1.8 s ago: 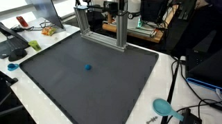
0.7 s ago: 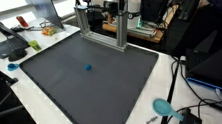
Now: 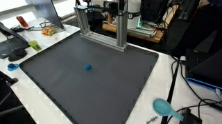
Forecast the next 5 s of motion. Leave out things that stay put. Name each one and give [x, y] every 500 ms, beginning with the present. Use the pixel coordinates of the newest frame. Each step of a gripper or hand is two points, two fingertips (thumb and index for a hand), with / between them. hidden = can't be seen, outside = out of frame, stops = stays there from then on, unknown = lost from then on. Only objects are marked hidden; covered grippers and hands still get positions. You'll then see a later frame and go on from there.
wooden roller with black grip block: [110, 17] [110, 17] [110, 17] [110, 17] [110, 17] [110, 17] [110, 17] [110, 17] [109, 17] [107, 15] [103, 17]
gripper: outside outside outside [102, 2]/[114, 4] [103, 4]/[114, 6] [103, 6]/[114, 8] [103, 7]/[114, 9] [105, 8]/[112, 9] [106, 8]/[111, 9] [104, 7]/[109, 8] [99, 7]/[104, 9]

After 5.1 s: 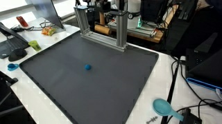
wooden roller with black grip block: [102, 17] [96, 23] [95, 27] [92, 33] [89, 40] [85, 46] [84, 50] [85, 52] [84, 53] [84, 54] [84, 55]
gripper: [98, 7]/[104, 9] [91, 14]/[98, 15] [90, 18]/[96, 20] [88, 23]/[95, 25] [84, 31]/[90, 33] [80, 37]/[86, 39] [79, 42]/[86, 44] [80, 45]/[86, 47] [79, 45]/[85, 47] [78, 46]/[85, 48] [79, 47]/[86, 49]

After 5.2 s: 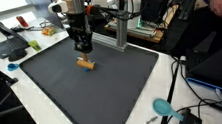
wooden roller with black grip block: [84, 55] [83, 58] [84, 57] [87, 57] [83, 50] [80, 42] [83, 47] [84, 52] [84, 54] [84, 56] [84, 57]
gripper: [79, 47]/[86, 49] [78, 50]/[84, 52] [81, 47]/[88, 49] [81, 49]/[88, 51] [77, 42]/[84, 43] [72, 34]/[82, 34] [75, 39]/[85, 38] [78, 46]/[87, 44] [78, 50]/[86, 48] stops

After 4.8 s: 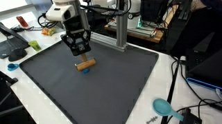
wooden roller with black grip block: [83, 56] [84, 57] [84, 58] [85, 59] [85, 59] [85, 61] [85, 62] [86, 63] [85, 63] [84, 62] [84, 62]
human hand: outside outside outside outside outside outside outside outside [220, 3]/[218, 10] [218, 4]/[215, 12] [214, 5]/[211, 15]
gripper: [78, 51]/[85, 49] [78, 52]/[86, 50] [79, 53]/[86, 50] [79, 53]/[87, 51] [80, 54]/[87, 51] [81, 56]/[88, 53] [81, 58]/[89, 55] [81, 58]/[88, 55] [79, 57]/[87, 54] [78, 56]/[86, 54] [77, 56]/[85, 53]

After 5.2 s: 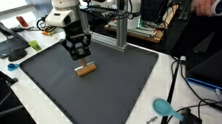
wooden roller with black grip block: [83, 61] [83, 61] [82, 60] [81, 60] [80, 58] [80, 58] [80, 58] [80, 57] [80, 56] [81, 57] [82, 58]
human hand: [213, 5]/[209, 16] [208, 4]/[204, 16] [204, 3]/[200, 15] [202, 3]/[197, 15] [203, 3]/[198, 15] [204, 3]/[200, 16] [205, 3]/[200, 16] [205, 3]/[200, 16] [211, 4]/[207, 15] [220, 6]/[218, 14] [221, 5]/[220, 12]
gripper: [77, 56]/[85, 53] [76, 55]/[84, 53] [76, 55]/[84, 52] [75, 54]/[82, 51] [74, 53]/[82, 51] [74, 53]/[82, 50] [74, 52]/[81, 50] [74, 52]/[81, 49] [73, 51]/[81, 49] [75, 52]/[82, 50] [76, 53]/[84, 50]

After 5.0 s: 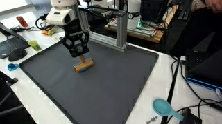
wooden roller with black grip block: [82, 58] [82, 59] [83, 59] [86, 61] [89, 63] [88, 59] [79, 50] [80, 50] [79, 53] [80, 57] [82, 59]
gripper: [76, 53]/[84, 50] [77, 54]/[85, 51] [78, 54]/[86, 51] [80, 55]/[87, 52] [84, 58]/[91, 54] [82, 53]/[91, 51] [71, 42]/[79, 42] [74, 42]/[82, 44] [73, 44]/[80, 46] [75, 49]/[81, 52] [79, 51]/[84, 54]

